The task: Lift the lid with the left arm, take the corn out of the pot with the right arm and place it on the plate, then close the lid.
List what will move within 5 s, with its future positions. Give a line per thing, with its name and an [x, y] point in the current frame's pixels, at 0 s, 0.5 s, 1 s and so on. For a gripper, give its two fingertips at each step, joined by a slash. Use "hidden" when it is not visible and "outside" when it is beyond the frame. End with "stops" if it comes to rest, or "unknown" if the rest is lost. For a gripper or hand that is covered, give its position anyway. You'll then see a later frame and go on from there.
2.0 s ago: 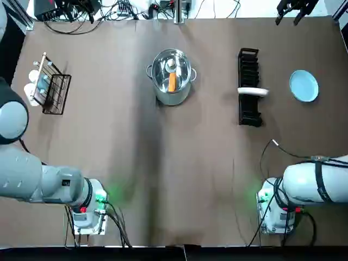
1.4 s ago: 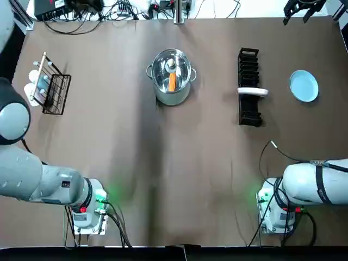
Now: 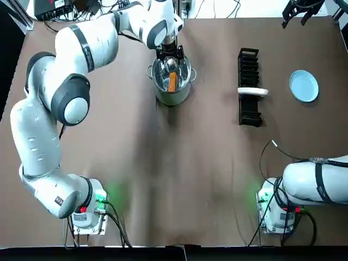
glass pot lid: [171, 70] [171, 70] [171, 70] [171, 70] [171, 70] [171, 70] [171, 70] [170, 69] [161, 58] [132, 42] [105, 35]
left gripper: [160, 61]/[181, 61] [160, 61]/[181, 61] [163, 62]/[179, 62] [167, 64]/[175, 63] [167, 64]/[175, 63] [167, 64]/[175, 64] [167, 64]/[175, 64] [165, 63]/[174, 62] [155, 51]/[164, 50] [125, 31]/[134, 30] [97, 24]/[106, 22]
right gripper: [284, 28]/[302, 25] [283, 28]/[302, 25] [281, 31]/[299, 28] [277, 34]/[295, 31] [275, 35]/[292, 31] [274, 34]/[291, 30] [274, 32]/[290, 28] [274, 29]/[291, 26] [269, 27]/[285, 25] [247, 29]/[263, 29] [215, 32]/[231, 34]

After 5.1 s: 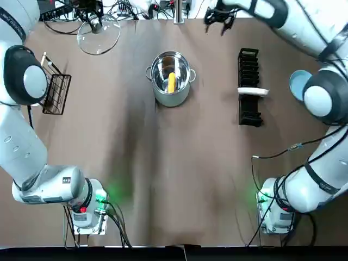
glass pot lid: [99, 34] [98, 36] [98, 37] [98, 38] [99, 39] [99, 39] [99, 39] [107, 40] [119, 42] [131, 43] [146, 51]
yellow corn cob: [171, 84] [171, 84] [171, 84] [171, 84] [171, 84] [171, 84] [170, 84] [171, 81] [172, 76] [173, 70] [182, 56]
left gripper: [91, 23]/[100, 22] [90, 26]/[100, 25] [90, 27]/[100, 26] [90, 28]/[100, 27] [90, 28]/[101, 27] [91, 29]/[101, 28] [91, 29]/[101, 28] [99, 30]/[108, 29] [111, 31]/[120, 30] [123, 32]/[133, 31] [138, 40]/[148, 39]
right gripper: [206, 32]/[222, 35] [180, 48]/[195, 51] [173, 58]/[188, 61] [168, 68]/[183, 71] [164, 76]/[179, 78] [164, 78]/[177, 80] [165, 81]/[176, 82] [166, 78]/[176, 80] [167, 73]/[177, 75] [169, 68]/[178, 69] [178, 53]/[187, 54]

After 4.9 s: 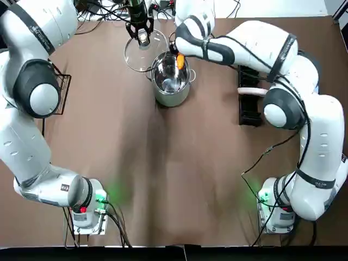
glass pot lid: [146, 51] [148, 52] [165, 59] [172, 67] [172, 70] stops
yellow corn cob: [181, 58] [194, 44] [220, 29] [251, 20] [286, 33] [301, 59] [305, 72] [304, 83] stops
left gripper: [138, 40]/[148, 39] [140, 40]/[150, 39] [158, 49]/[167, 48] [166, 58]/[176, 57] [168, 62]/[176, 61] [167, 64]/[176, 63] [166, 64]/[175, 63] [166, 64]/[175, 63] [165, 63]/[173, 62] [166, 64]/[175, 63] [154, 52]/[166, 51]
right gripper: [176, 54]/[185, 56] [190, 41]/[199, 42] [216, 25]/[225, 27] [246, 17]/[256, 18] [280, 33]/[290, 33] [296, 60]/[306, 58] [301, 73]/[310, 71] [299, 85]/[309, 83] [298, 85]/[309, 84] [301, 81]/[313, 82] [299, 57]/[313, 58]

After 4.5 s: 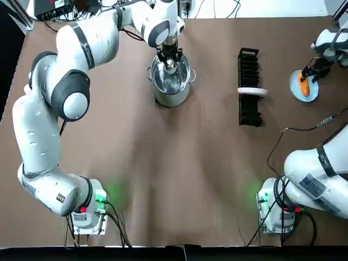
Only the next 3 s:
left gripper: [166, 64]/[175, 63] [153, 51]/[165, 50] [140, 38]/[156, 37] [124, 28]/[142, 28] [104, 24]/[122, 26] [96, 23]/[114, 25] [84, 22]/[103, 24]
right gripper: [301, 81]/[313, 82] [298, 55]/[313, 56] [296, 29]/[313, 30] [293, 12]/[312, 13] [290, 14]/[310, 13] [290, 14]/[311, 13] [289, 11]/[310, 8]

